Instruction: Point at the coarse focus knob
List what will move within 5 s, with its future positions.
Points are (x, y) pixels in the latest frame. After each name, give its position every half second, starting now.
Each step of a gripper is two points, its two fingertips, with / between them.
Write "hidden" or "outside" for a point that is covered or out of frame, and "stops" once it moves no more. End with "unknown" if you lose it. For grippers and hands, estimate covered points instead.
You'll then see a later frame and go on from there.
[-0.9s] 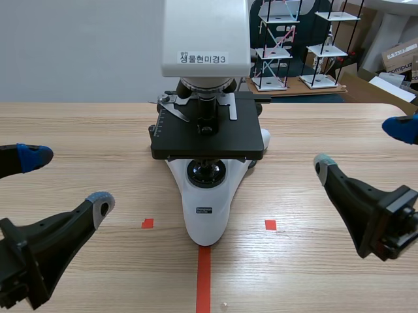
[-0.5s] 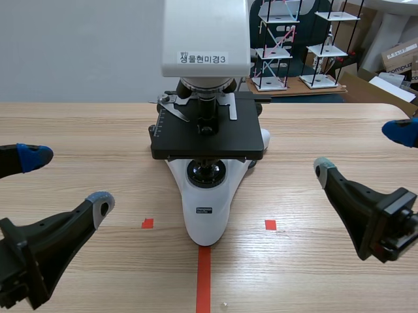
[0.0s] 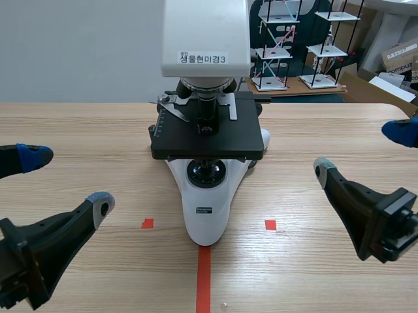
robot's right gripper: (330, 168)/(394, 133) (330, 168)/(394, 133) (330, 166)/(395, 130) (332, 164)/(397, 129) (367, 129)/(417, 101) (410, 11)/(414, 10) outside outside (281, 29)/(282, 29) (293, 59)/(294, 59) (292, 59)/(293, 59)

